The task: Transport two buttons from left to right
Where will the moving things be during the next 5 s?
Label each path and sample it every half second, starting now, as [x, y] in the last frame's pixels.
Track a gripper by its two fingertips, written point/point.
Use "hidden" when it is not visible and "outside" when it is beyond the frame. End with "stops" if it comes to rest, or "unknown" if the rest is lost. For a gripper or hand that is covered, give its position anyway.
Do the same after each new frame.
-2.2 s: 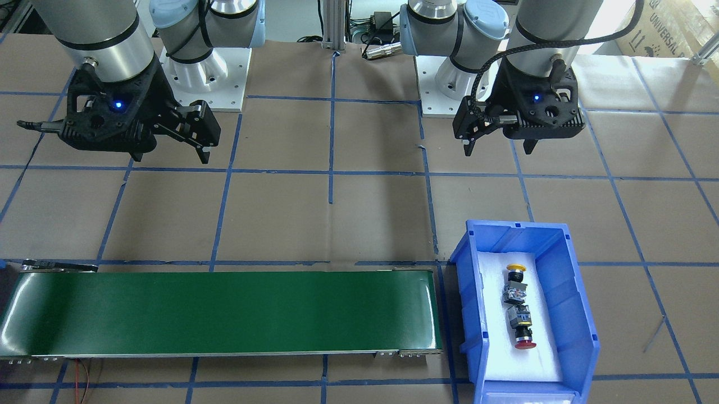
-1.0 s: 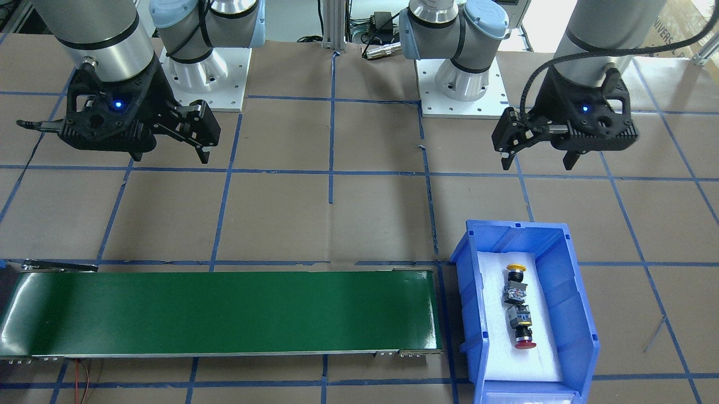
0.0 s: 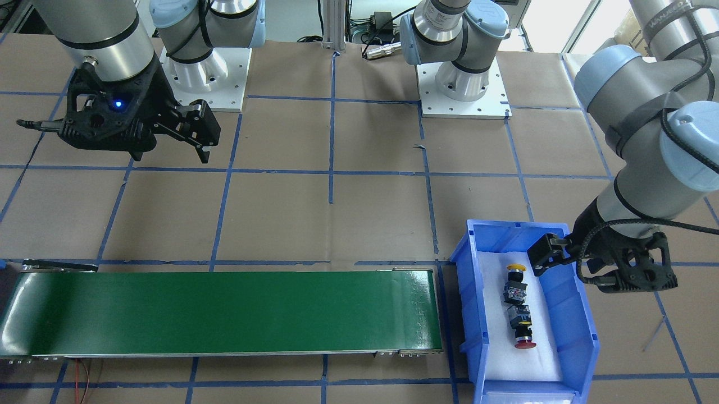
red-capped push button: [522, 328] [522, 328] [522, 328] [522, 328] [522, 328] [522, 328] [539, 318] [558, 306] [516, 304] [469, 302] [429, 302]
robot's left gripper: [588, 268]/[537, 270] [577, 300]/[530, 302] [561, 314]/[517, 315] [544, 315]/[505, 316] [537, 315]/[500, 316] [531, 313]/[500, 314] [541, 312]/[526, 313] [570, 271]/[552, 273] [536, 260]/[519, 264] [471, 269]/[454, 273] [422, 285]/[406, 290]

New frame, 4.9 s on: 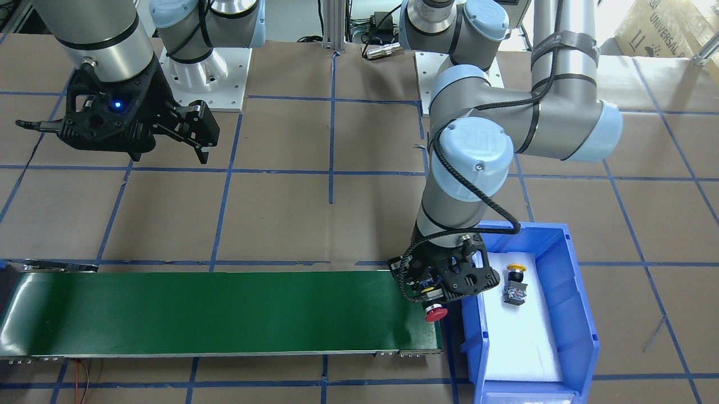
red-capped push button: [433, 301] [416, 307] [399, 313] [382, 319] [374, 319] [367, 320] [360, 320] [352, 320] [345, 320] [338, 320] [330, 320]
robot's left gripper: [432, 280]/[415, 285] [402, 298]/[385, 304] [418, 293]/[379, 306] [498, 294]/[448, 304] [556, 285]/[505, 287] [560, 278]/[513, 276] [549, 274]/[504, 272] [541, 274]/[498, 270] [545, 276]/[503, 271] [540, 282]/[498, 276] [535, 291]/[496, 285]

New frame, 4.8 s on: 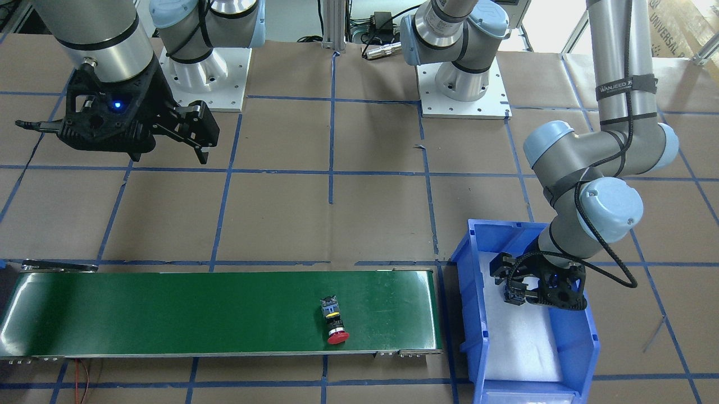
red-capped push button: [334, 320] [326, 320] [319, 320] [312, 320] [304, 320] [296, 321] [288, 321] [281, 321] [274, 321] [267, 321] [259, 321]
yellow-capped push button: [516, 284] [516, 284] [530, 274] [545, 263] [526, 266] [469, 286] [435, 299] [420, 308] [406, 315] [399, 315] [392, 315]
robot's left gripper: [538, 286]/[497, 280] [532, 294]/[497, 289] [525, 297]/[506, 294] [551, 275]/[530, 274] [560, 267]/[536, 269] [485, 293]/[462, 297] [436, 313]/[414, 318] [422, 308]/[401, 313] [430, 313]/[400, 321] [465, 310]/[416, 321] [520, 258]/[465, 262]
robot's right gripper: [203, 158]/[142, 156] [203, 158]/[141, 156] [203, 158]/[141, 155] [202, 156]/[141, 154] [203, 156]/[141, 154] [203, 156]/[141, 154] [202, 156]/[141, 154] [202, 156]/[141, 154] [203, 157]/[141, 154] [205, 158]/[144, 156] [211, 196]/[151, 196]

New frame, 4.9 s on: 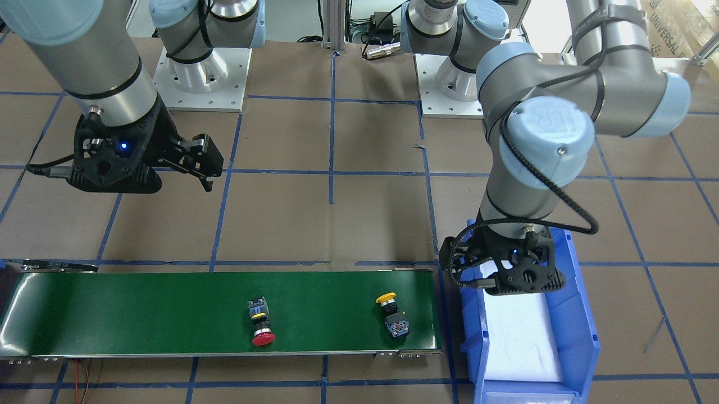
red-capped push button: [261, 321] [255, 321] [248, 321] [239, 322] [223, 323] [206, 324] [175, 319] [121, 306] hidden hidden hidden
yellow-capped push button: [393, 315] [388, 315] [381, 315] [372, 315] [365, 315] [358, 315] [352, 315] [347, 315] [338, 315] [330, 315] [322, 316]
robot's left gripper: [509, 273]/[455, 278] [553, 212]/[498, 213] [575, 200]/[519, 200] [575, 200]/[520, 198] [571, 206]/[513, 201] [563, 199]/[503, 190] [555, 161]/[497, 152] [550, 132]/[492, 123] [553, 139]/[496, 131] stops
robot's right gripper: [208, 184]/[148, 183] [225, 238]/[169, 239] [240, 279]/[188, 281] [250, 300]/[200, 303] [253, 310]/[206, 313] [236, 319]/[217, 320] [172, 312]/[153, 314] [61, 278]/[40, 282] outside outside outside

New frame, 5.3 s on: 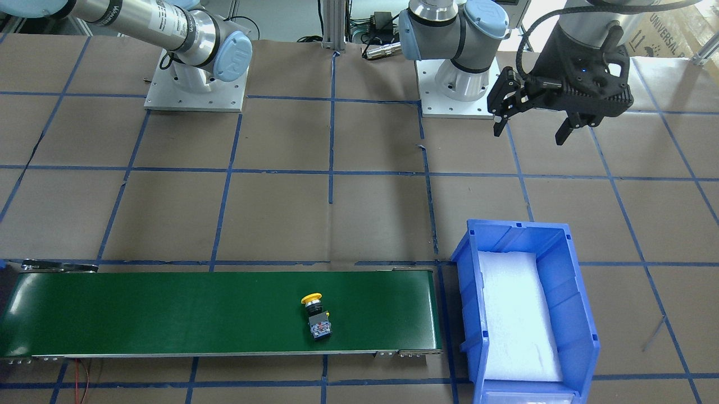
yellow-capped push button: [317, 316] [309, 316] [301, 316] [294, 316] [287, 317] [280, 317] [272, 317] [265, 318] [257, 318] [249, 318] [241, 318]
robot's left gripper: [554, 142]/[497, 134] [546, 141]/[491, 133] [543, 142]/[489, 134] [542, 143]/[488, 135] [545, 140]/[491, 133] [544, 141]/[490, 134] [542, 144]/[488, 137] stops
robot's right gripper: outside outside outside outside outside outside outside outside [129, 282]/[90, 293] [215, 301]/[180, 305] [241, 320]/[204, 325]

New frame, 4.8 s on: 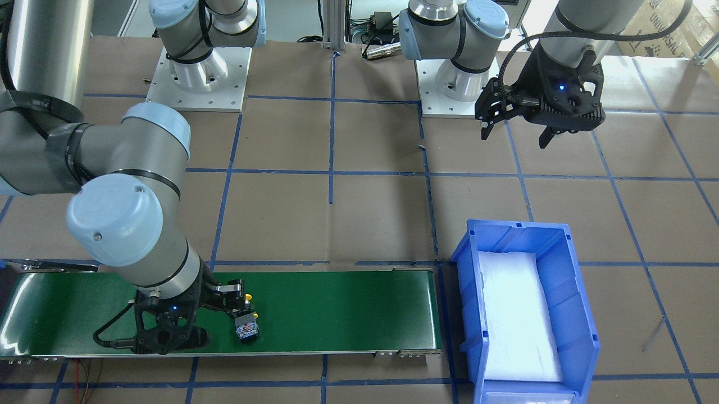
yellow-capped push button: [245, 318] [237, 318] [230, 318] [216, 320] hidden hidden hidden hidden hidden hidden hidden
robot's right gripper: [232, 312]/[196, 316] [247, 322]/[211, 327] [249, 324]/[214, 330] [232, 330]/[210, 334] [153, 325]/[129, 328] [22, 297]/outside outside outside outside outside outside

